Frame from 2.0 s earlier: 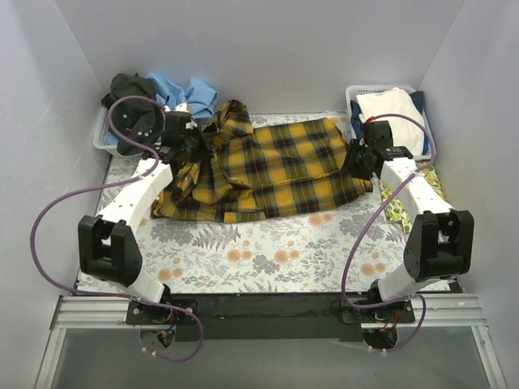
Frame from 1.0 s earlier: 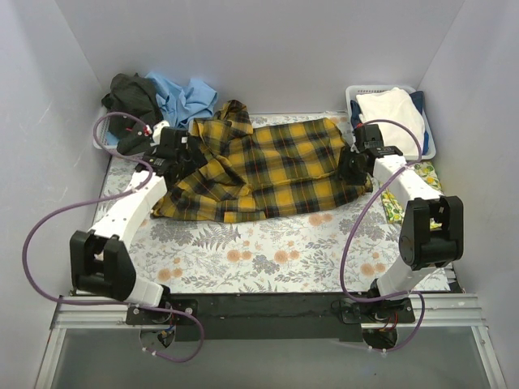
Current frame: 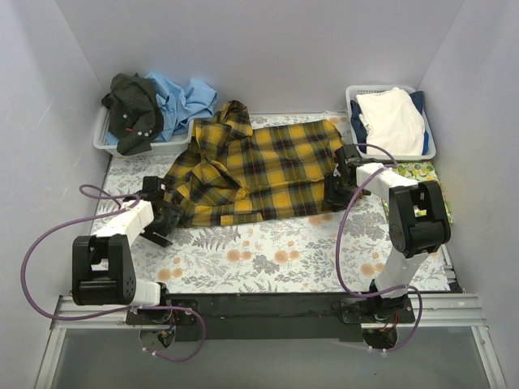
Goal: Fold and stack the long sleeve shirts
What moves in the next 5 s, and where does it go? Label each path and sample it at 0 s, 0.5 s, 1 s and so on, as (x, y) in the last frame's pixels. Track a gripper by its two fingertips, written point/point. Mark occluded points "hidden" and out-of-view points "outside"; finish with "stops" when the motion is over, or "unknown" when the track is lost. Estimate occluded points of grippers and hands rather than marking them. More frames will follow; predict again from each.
yellow plaid long sleeve shirt: (260, 173) (254, 177) (255, 177) (255, 177) (256, 177) (256, 177) (254, 196) (254, 202) stops
robot's left gripper: (170, 243)/(181, 223) (156, 253)/(163, 230) (150, 220)/(159, 197) (173, 198)/(186, 180) (159, 214)/(174, 197) (154, 222)/(168, 203) (147, 246)/(156, 224) (137, 205)/(147, 181) (177, 167)/(190, 151) (212, 153)/(213, 152) (257, 224)/(269, 223)
robot's right gripper: (323, 208)/(335, 210) (326, 227)/(336, 229) (300, 183)/(311, 183) (294, 201)/(305, 200) (309, 209)/(320, 208) (312, 207)/(323, 207) (312, 224)/(323, 226) (301, 196)/(312, 196) (281, 168)/(292, 167) (284, 168)/(295, 167) (302, 170)/(314, 169)

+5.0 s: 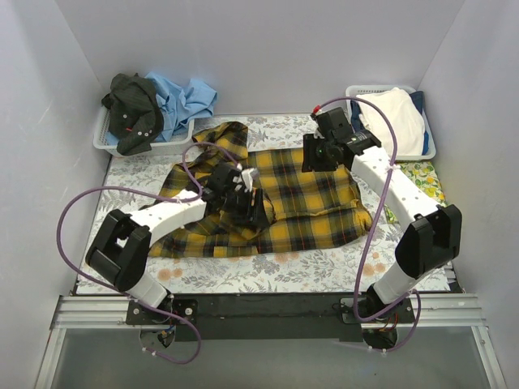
robot's left gripper: (256, 225)/(268, 224) (226, 207)/(251, 205) (176, 209)/(200, 192) (168, 222)/(189, 203) (164, 229)/(185, 209) (164, 221)/(183, 200) (173, 220)/(190, 198) (173, 215)/(187, 191) (169, 212)/(182, 187) (176, 204)/(191, 183) (188, 193)/(201, 179)
robot's right gripper: (302, 170)/(314, 169) (275, 190)/(290, 185) (240, 216)/(251, 206) (237, 222)/(248, 211) (251, 213)/(251, 213) (276, 198)/(276, 198) (300, 200)/(300, 200) (306, 180)/(306, 180) (274, 122)/(274, 122) (251, 91)/(251, 91) (246, 91)/(246, 91)

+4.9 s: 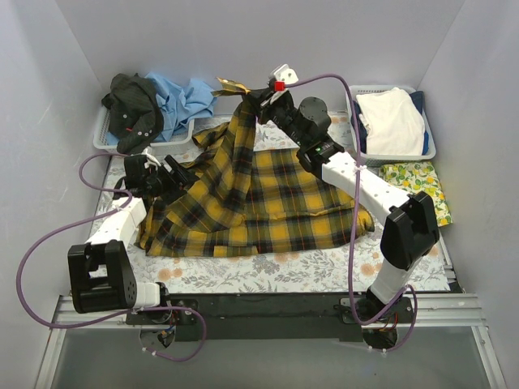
yellow plaid long sleeve shirt: (254, 195) (254, 196) (254, 197) (254, 198) (254, 198) (254, 199) (255, 201) (255, 202) (255, 203) stops
robot's left gripper: (186, 191)/(198, 178) (189, 200)/(199, 177) (180, 204)/(183, 178) (185, 208)/(187, 190) (188, 201)/(188, 199) (185, 211)/(185, 210) (182, 216)/(182, 215) (181, 218)/(181, 216) stops
robot's right gripper: (245, 91)/(245, 91) (246, 96)/(246, 96) (254, 105)/(254, 105) (257, 112)/(257, 112) (266, 116)/(266, 116) (280, 118)/(280, 118) (303, 164)/(303, 164) (307, 216)/(307, 216) (312, 255)/(323, 253) (316, 258)/(331, 259) (309, 257)/(323, 256)

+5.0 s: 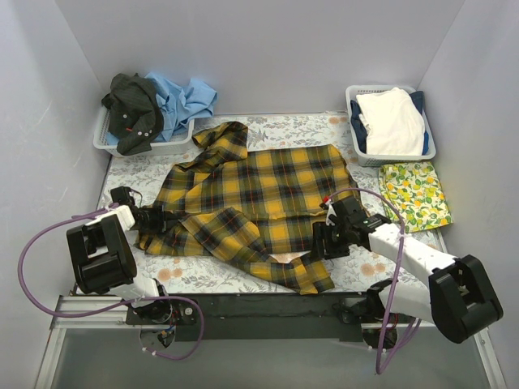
yellow plaid long sleeve shirt: (256, 207) (256, 205) (255, 199) stops
robot's left gripper: (180, 220)/(180, 218) (180, 221)/(180, 219) (181, 220)/(181, 219) (180, 210)/(180, 208) (180, 218)/(180, 195) (175, 213)/(174, 188) (190, 201)/(201, 182) (189, 196)/(199, 181) (211, 210)/(224, 198) (212, 213)/(226, 200) (214, 206)/(228, 192)
robot's right gripper: (310, 258)/(324, 257) (310, 229)/(310, 229) (277, 113)/(277, 113) (244, 85)/(244, 85) (235, 69)/(235, 69) (241, 99)/(241, 99) (241, 57)/(241, 57) (241, 62)/(241, 62) (247, 61)/(247, 61) (248, 64)/(248, 64) (259, 86)/(259, 86)

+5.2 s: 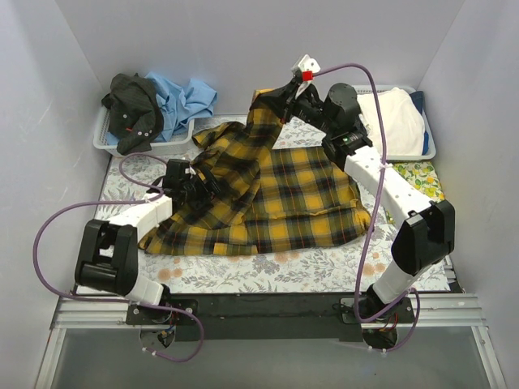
robot's left gripper: (213, 204)/(228, 191) (212, 206)/(226, 192) (200, 194)/(213, 177) (193, 204)/(206, 185) (188, 217)/(200, 197) (180, 224)/(191, 203) (178, 225)/(189, 205) stops
robot's right gripper: (260, 94)/(260, 94) (277, 124)/(277, 124) (302, 181)/(302, 181) (338, 192)/(338, 192) (355, 200)/(356, 200) (359, 207)/(367, 211) (343, 206)/(354, 210) (344, 225)/(355, 229) (347, 232)/(356, 236) (347, 228)/(347, 228) (349, 235)/(354, 237)

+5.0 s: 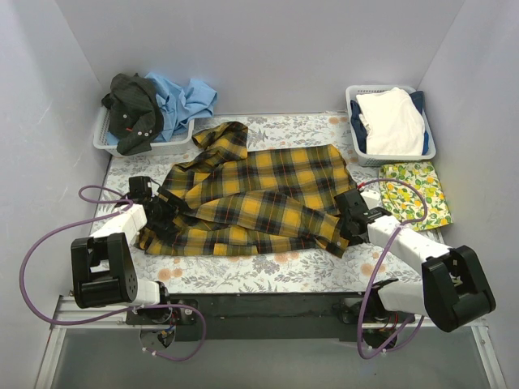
robot's left gripper: (177, 229)/(189, 209) (177, 229)/(189, 209) (176, 230)/(188, 209) (176, 230)/(187, 209) (176, 230)/(187, 209) (176, 230)/(187, 209) (175, 230)/(187, 210) (163, 221)/(177, 200) (166, 217)/(180, 196) (191, 208)/(207, 192) (194, 222)/(210, 205)
robot's right gripper: (349, 235)/(354, 237) (349, 235)/(349, 235) (355, 216)/(355, 216) (346, 215)/(357, 218) (342, 226)/(354, 229) (348, 225)/(348, 225) (353, 197)/(353, 197) (360, 200)/(360, 200) (354, 192)/(368, 195) (331, 194)/(345, 195) (322, 218)/(334, 218)

